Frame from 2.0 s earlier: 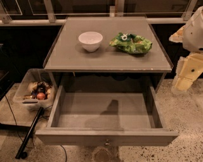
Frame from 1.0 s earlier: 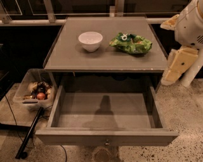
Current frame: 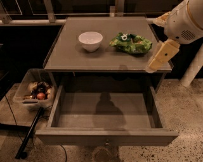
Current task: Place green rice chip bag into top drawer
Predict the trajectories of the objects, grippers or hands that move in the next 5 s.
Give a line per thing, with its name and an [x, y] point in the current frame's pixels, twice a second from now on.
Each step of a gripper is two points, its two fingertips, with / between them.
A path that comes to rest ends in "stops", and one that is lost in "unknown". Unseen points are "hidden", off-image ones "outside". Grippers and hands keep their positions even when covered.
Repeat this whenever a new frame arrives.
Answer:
robot gripper: [149, 71]/[154, 22] [145, 63]/[152, 18] [142, 58]/[150, 19] [138, 56]/[147, 21] [134, 55]/[143, 22] [131, 52]/[140, 21] [130, 53]/[139, 21] [128, 56]/[137, 24] [127, 58]/[135, 28] [127, 53]/[132, 33] [128, 46]/[130, 38]

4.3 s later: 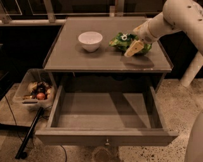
green rice chip bag: [131, 44] [130, 44] [129, 44] [128, 44] [130, 42] [138, 40] [147, 47] [153, 54] [152, 57] [148, 64] [139, 78]
robot gripper: [127, 55]/[133, 31] [128, 48]/[131, 36] [127, 45]/[129, 38] [127, 44]/[128, 37] [130, 41]/[131, 34] [139, 40]/[140, 33] [149, 46]/[150, 39] [156, 53]/[157, 46] [154, 56]/[156, 49] [150, 63]/[151, 56] [140, 78]/[141, 71]

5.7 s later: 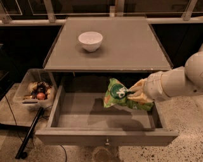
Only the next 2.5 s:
green rice chip bag: [126, 97] [118, 100] [114, 100] [111, 98] [110, 101] [111, 101]
robot gripper: [128, 97]/[128, 91] [121, 102]/[121, 96] [116, 101]/[117, 96] [113, 100]/[114, 94] [111, 101]/[113, 96] [113, 102]/[114, 96]

